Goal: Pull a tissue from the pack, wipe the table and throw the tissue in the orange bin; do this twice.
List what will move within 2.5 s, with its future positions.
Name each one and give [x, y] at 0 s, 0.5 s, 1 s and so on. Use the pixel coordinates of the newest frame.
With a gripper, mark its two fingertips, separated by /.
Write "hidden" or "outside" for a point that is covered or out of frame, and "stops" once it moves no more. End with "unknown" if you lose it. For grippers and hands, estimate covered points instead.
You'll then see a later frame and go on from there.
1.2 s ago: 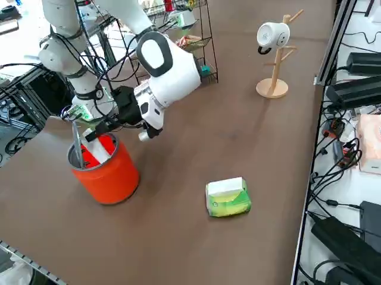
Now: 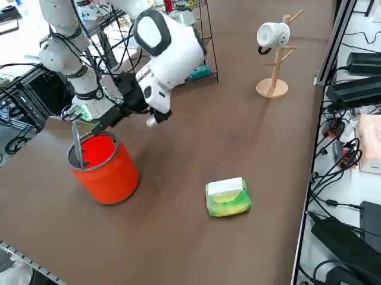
gripper: [94, 133]/[111, 125] [131, 111]/[145, 100] [161, 94]/[174, 79] [182, 64]/[192, 47] [187, 40]/[197, 25] [177, 33]/[188, 20]

